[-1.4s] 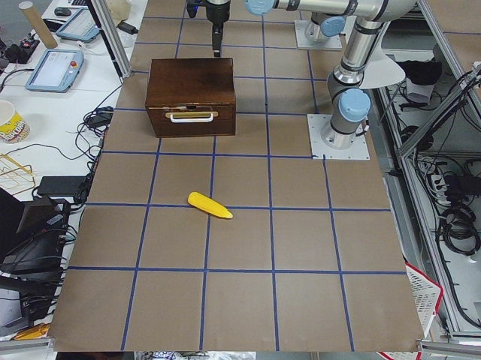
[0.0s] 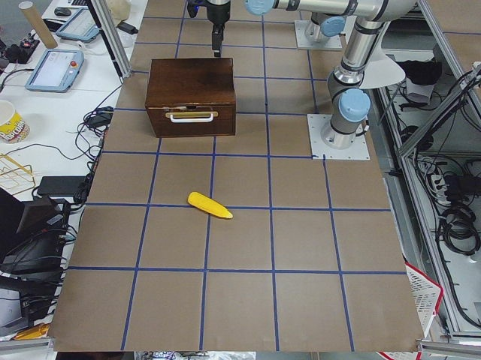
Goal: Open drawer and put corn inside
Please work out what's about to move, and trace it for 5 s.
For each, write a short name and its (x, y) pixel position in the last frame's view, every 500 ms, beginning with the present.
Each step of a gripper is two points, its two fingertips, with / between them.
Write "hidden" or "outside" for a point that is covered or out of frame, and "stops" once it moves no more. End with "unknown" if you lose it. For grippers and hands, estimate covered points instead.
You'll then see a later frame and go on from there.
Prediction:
robot's left gripper: (218, 57)/(221, 42) (219, 58)/(221, 43) (218, 59)/(220, 44) (216, 72)/(216, 55) (214, 101)/(215, 82) (209, 121)/(210, 100) (201, 133)/(202, 111) (198, 138)/(198, 116) (197, 140)/(197, 119) stops

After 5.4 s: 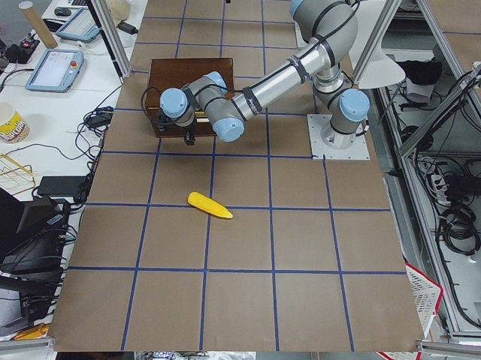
wooden drawer with white handle: (192, 104) (192, 104) (192, 104) (192, 104) (192, 104) (192, 106) (192, 108) (192, 110) (192, 114) (192, 117) (192, 121)
robot's left gripper: (193, 139)/(193, 118) (193, 141)/(192, 120) (194, 140)/(193, 119) (194, 139)/(193, 119) (194, 140)/(193, 119) (194, 142)/(194, 121) (194, 146)/(194, 125) (194, 149)/(194, 129) (195, 154)/(194, 133) (196, 157)/(194, 137) (197, 162)/(195, 141)

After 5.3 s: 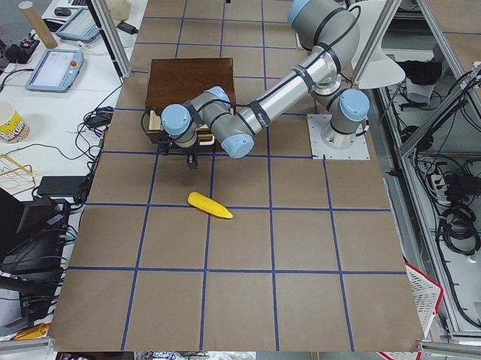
robot's left gripper: (196, 164)/(194, 143) (196, 166)/(194, 145) (196, 168)/(194, 147) (195, 166)/(193, 145) (197, 169)/(198, 148) (196, 184)/(201, 163) (197, 197)/(204, 177) (200, 207)/(207, 187) (200, 211)/(209, 192) (201, 212)/(211, 193) (200, 214)/(209, 196)

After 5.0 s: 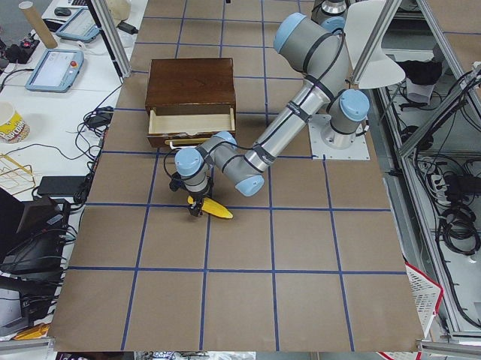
yellow corn cob: (210, 206) (209, 206) (206, 203) (201, 180) (196, 157) (194, 139) (193, 123) (193, 122) (194, 127) (192, 128) (189, 128)
robot's left gripper: (200, 213)/(209, 197) (202, 210)/(207, 202) (199, 206)/(202, 201) (195, 188)/(197, 183) (187, 147)/(188, 142) (183, 122)/(183, 117) (188, 123)/(188, 118) (190, 125)/(190, 120) (189, 126)/(189, 115) (190, 122)/(190, 106) (197, 97)/(197, 82)

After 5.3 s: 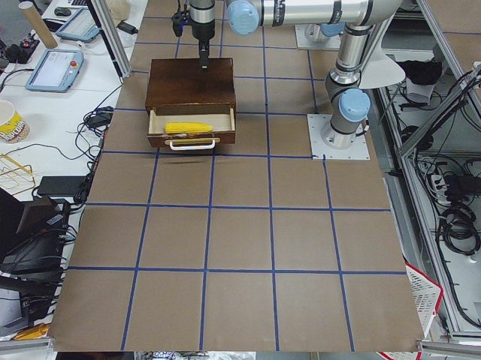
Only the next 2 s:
robot's left gripper: (205, 73)/(205, 58) (216, 52)/(217, 37) (224, 51)/(225, 36) stops

